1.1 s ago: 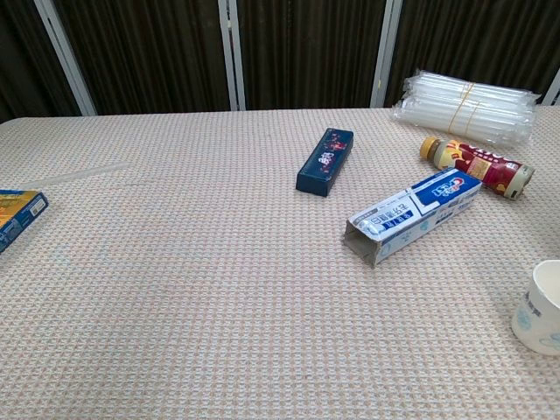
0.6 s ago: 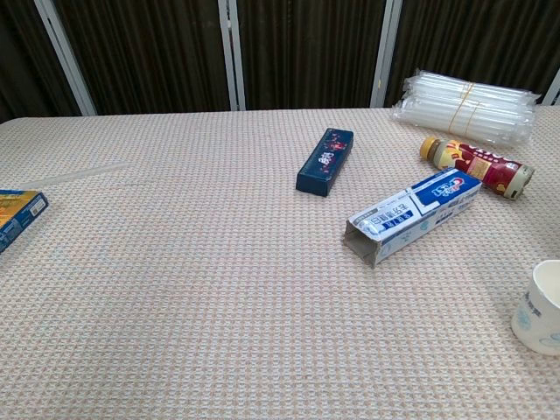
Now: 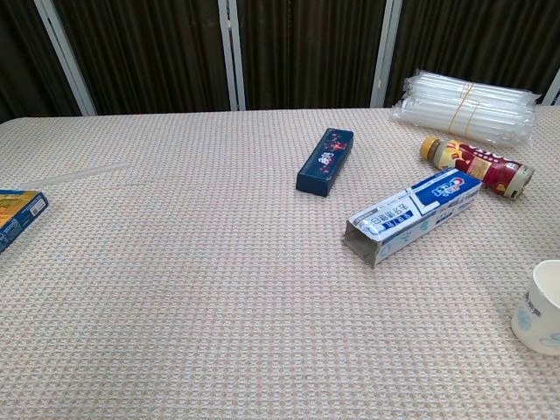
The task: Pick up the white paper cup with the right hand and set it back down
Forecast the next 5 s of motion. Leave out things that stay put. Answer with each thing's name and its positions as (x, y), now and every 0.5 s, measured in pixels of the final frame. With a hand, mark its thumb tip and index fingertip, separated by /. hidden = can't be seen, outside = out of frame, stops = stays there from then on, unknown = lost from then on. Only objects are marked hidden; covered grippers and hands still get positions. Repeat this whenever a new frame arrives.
white paper cup: (547, 307) (547, 307) (547, 307) (547, 307) (546, 307) (538, 296) (521, 253) (524, 236) (533, 218) (534, 206) (532, 204)
right robot hand: outside outside (558, 277)/(522, 221) (558, 296)/(508, 245) (558, 308)/(525, 261) (558, 303)/(540, 261) (544, 261)/(520, 222) (547, 243)/(522, 205) (557, 232)/(541, 194) (555, 227)/(537, 185) (547, 229)/(517, 181)

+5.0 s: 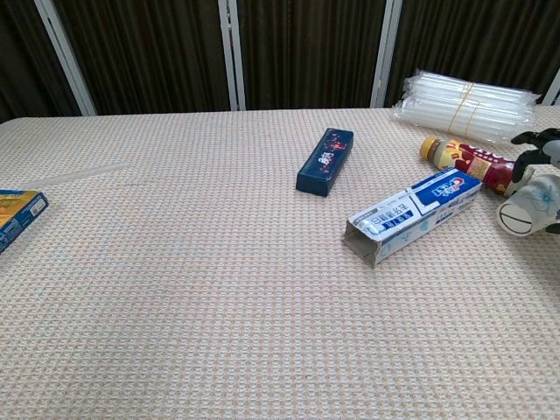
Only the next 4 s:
white paper cup: (532, 204) (534, 207) (527, 207) (531, 222) (539, 232) (551, 239) (558, 249) stops
right robot hand: (547, 229)/(515, 180) (538, 235)/(513, 197) (527, 233)/(510, 196) (527, 241)/(520, 201) (534, 243)/(537, 205) outside outside outside outside

